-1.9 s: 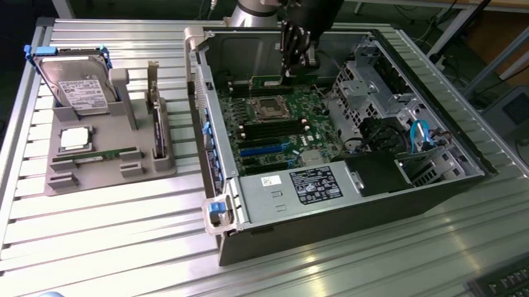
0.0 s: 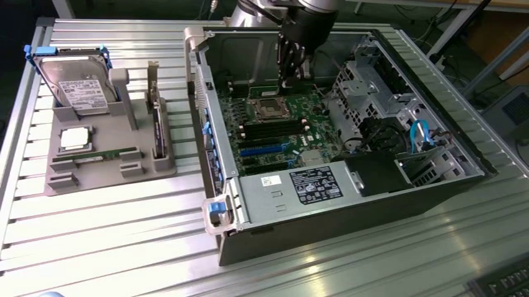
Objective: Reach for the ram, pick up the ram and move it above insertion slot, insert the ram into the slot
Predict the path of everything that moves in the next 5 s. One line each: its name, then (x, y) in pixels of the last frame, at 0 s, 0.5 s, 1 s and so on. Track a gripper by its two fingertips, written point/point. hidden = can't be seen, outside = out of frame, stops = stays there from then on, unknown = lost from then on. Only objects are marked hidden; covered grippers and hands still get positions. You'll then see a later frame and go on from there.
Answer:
black robot gripper: (284, 92)/(283, 87) (284, 92)/(283, 87) (284, 92)/(283, 87) (284, 92)/(283, 87) (285, 93)/(284, 89) (285, 94)/(284, 90) (286, 95)/(285, 91) (286, 97)/(285, 93) (286, 98)/(285, 94) (286, 100)/(285, 96) (285, 103)/(285, 99)

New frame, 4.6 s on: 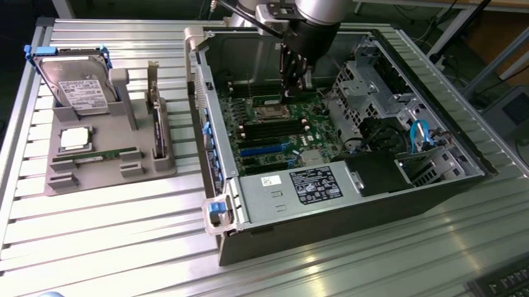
green RAM stick: (283, 99) (283, 102) (283, 104) (282, 107) (282, 109) (281, 110) (280, 112) (279, 113) stops
black robot gripper: (286, 101)/(285, 97) (285, 103)/(284, 99) (285, 106)/(284, 102) (284, 108)/(283, 104) (283, 110)/(282, 106) (282, 112)/(282, 108) (282, 113)/(281, 109) (281, 115)/(280, 111) stops

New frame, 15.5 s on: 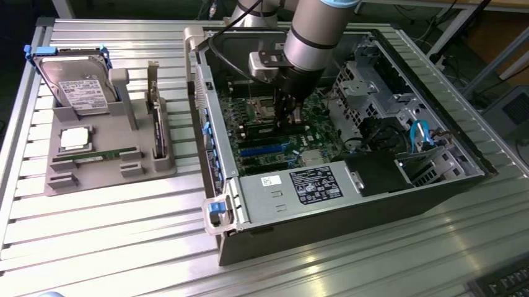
black robot gripper: (278, 130)/(277, 126) (278, 132)/(277, 125) (278, 132)/(277, 123) (279, 130)/(278, 121) (282, 126)/(280, 116) (285, 118)/(283, 108) (286, 116)/(284, 106) (286, 115)/(284, 105) (286, 115)/(284, 105) (289, 113)/(287, 103) (296, 112)/(294, 102)

